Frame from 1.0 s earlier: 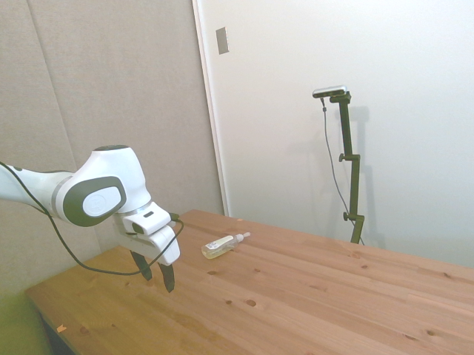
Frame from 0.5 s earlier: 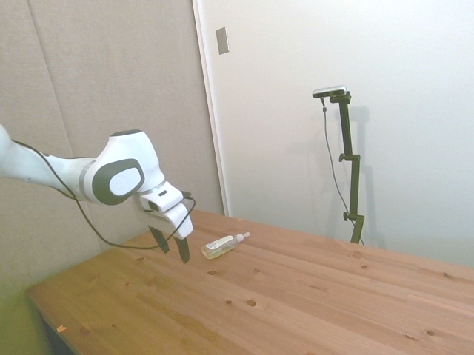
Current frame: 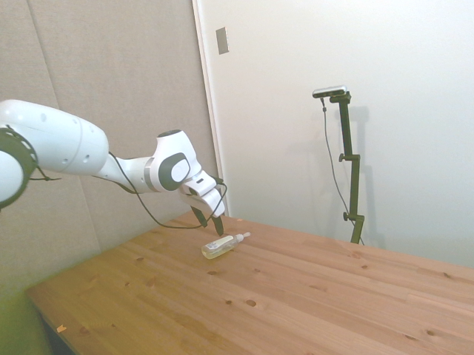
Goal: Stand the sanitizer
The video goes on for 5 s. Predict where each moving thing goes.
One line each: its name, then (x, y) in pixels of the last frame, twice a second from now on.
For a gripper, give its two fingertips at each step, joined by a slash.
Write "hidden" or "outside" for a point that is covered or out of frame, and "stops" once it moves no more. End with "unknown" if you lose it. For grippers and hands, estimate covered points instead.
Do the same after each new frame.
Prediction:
clear sanitizer pump bottle: (222, 246) (222, 246) (222, 246) (222, 246) (222, 247) (222, 248) (227, 238) (232, 226) (233, 236) (231, 241) (229, 246)
gripper: (220, 232)/(206, 224) (239, 228)/(226, 220) (249, 239)/(237, 231) (251, 241)/(239, 233) (251, 239)/(243, 234) (248, 241)/(242, 237) (247, 224)/(246, 223) (242, 201)/(241, 200) (236, 212)/(235, 211) (231, 219)/(230, 218) (230, 222)/(229, 220)

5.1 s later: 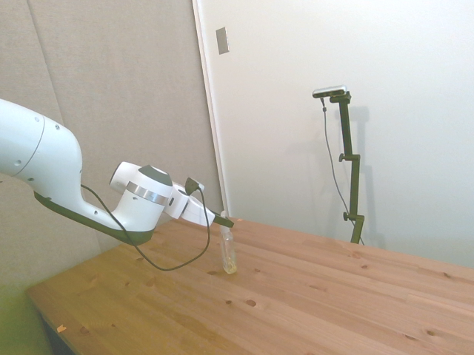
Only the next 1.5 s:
gripper: (230, 223)/(227, 220) (216, 238)/(210, 232) (182, 252)/(169, 244) (167, 273)/(146, 266)

